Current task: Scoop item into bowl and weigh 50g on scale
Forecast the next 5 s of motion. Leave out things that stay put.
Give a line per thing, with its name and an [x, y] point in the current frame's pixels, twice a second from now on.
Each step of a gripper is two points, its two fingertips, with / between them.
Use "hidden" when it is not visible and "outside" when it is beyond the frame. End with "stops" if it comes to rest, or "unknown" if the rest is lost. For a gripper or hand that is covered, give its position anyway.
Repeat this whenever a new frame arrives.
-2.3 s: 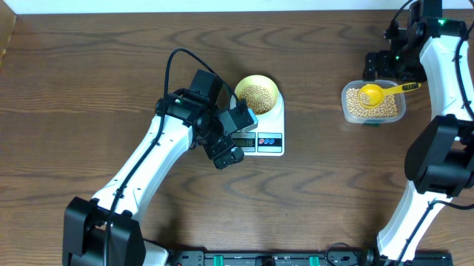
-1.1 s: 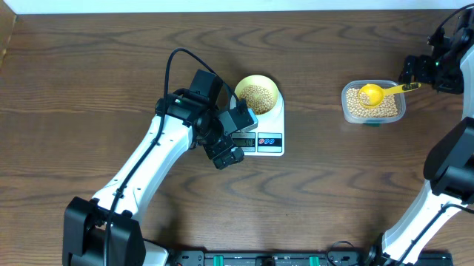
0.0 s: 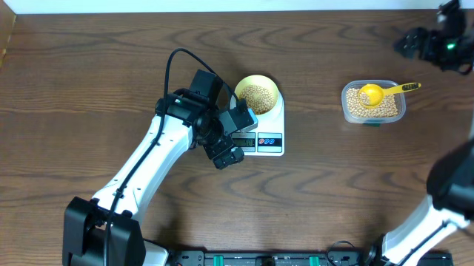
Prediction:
robot's right gripper: [399, 42]/[430, 50] [443, 27]/outside [429, 77]/outside [426, 85]/outside [413, 72]/[433, 90] [380, 74]/[390, 95] [370, 86]/[383, 108] [358, 94]/[388, 95] [348, 101]/[377, 91] [350, 102]/[380, 94] [355, 100]/[387, 94]

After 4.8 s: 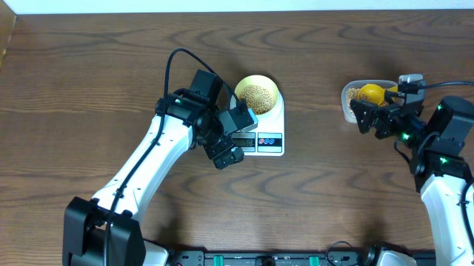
robot's right gripper: [353, 101]/[384, 94] [344, 120]/[377, 113] [328, 140]/[363, 124] [327, 152]/[363, 137] [329, 160]/[367, 145] [333, 157]/[373, 143] stops

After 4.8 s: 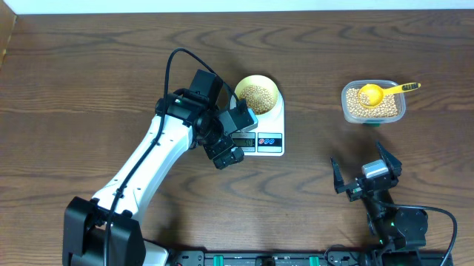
robot's left gripper: [226, 129]/[240, 159] [226, 129]/[240, 159] [226, 129]/[240, 159] [221, 139]/[236, 168] [214, 146]/[229, 179] [206, 136]/[225, 167] [200, 151]/[222, 179] [184, 149]/[215, 170] [154, 144]/[192, 157] [141, 145]/[180, 154] [141, 145]/[180, 154]

